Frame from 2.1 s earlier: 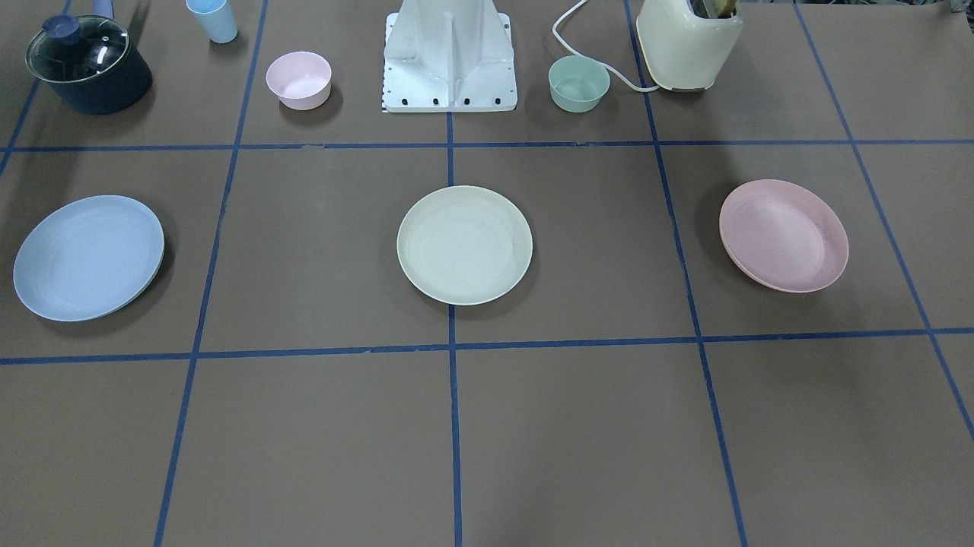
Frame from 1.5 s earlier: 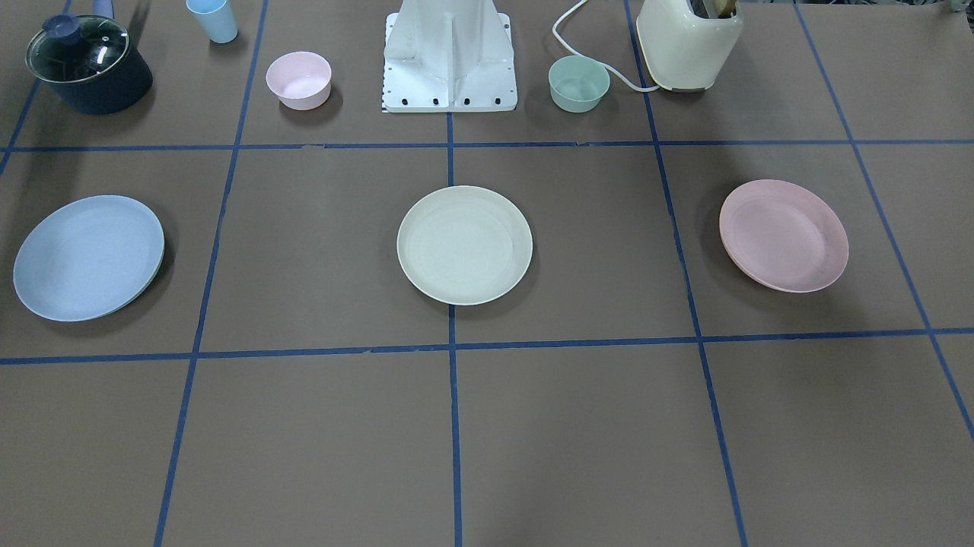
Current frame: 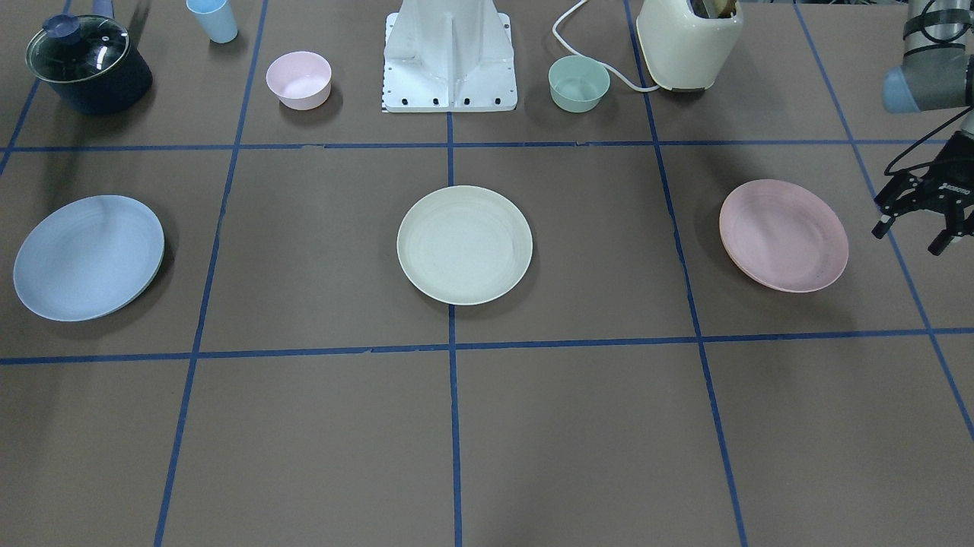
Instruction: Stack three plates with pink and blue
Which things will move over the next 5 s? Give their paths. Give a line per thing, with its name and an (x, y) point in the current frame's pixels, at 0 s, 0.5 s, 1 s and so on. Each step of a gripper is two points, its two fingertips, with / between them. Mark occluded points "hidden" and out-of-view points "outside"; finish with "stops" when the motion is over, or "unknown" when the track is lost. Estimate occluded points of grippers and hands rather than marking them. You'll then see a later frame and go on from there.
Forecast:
pink plate: (784, 236) (780, 236) (776, 237) (758, 237) (674, 234) (553, 236) (474, 238) (465, 241) stops
robot's left gripper: (933, 254)/(879, 238) (869, 260)/(836, 253) (842, 258)/(822, 254) (815, 254)/(809, 252) (744, 256)/(741, 255) (598, 265)/(594, 263) (536, 254)/(532, 253) (536, 252)/(510, 244) (580, 248)/(528, 227) (593, 246)/(541, 225) (594, 246)/(542, 224)
robot's right gripper: (7, 230)/outside (11, 231)/outside (11, 231)/outside (12, 231)/outside (13, 230)/outside (14, 230)/outside (14, 230)/outside (13, 231)/outside (9, 245)/outside (47, 253)/outside (68, 252)/(36, 257)

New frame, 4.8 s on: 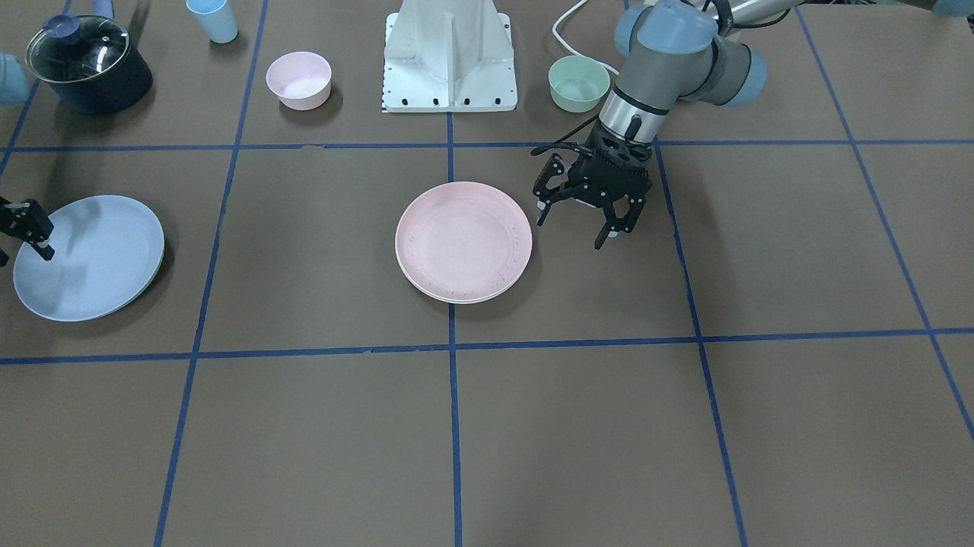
blue plate: (88, 257) (100, 256) (112, 254) (186, 253) (330, 253) (412, 250) (431, 246) (451, 241) (463, 239) stops
robot's left gripper: (594, 246)/(542, 225) (594, 246)/(542, 225) (593, 243)/(541, 223) (659, 240)/(603, 215) (828, 245)/(762, 216) (947, 244)/(873, 212) (955, 243)/(881, 212) (956, 244)/(883, 213) outside/(927, 223) outside outside
robot's right gripper: (68, 253)/(23, 260) (58, 254)/(50, 255) (60, 254)/(58, 254) (114, 272)/(112, 273) (250, 268)/(248, 268) (380, 215)/(377, 215) (401, 216)/(397, 216) (415, 222)/(371, 221) (292, 241)/(225, 242) (52, 243)/outside outside

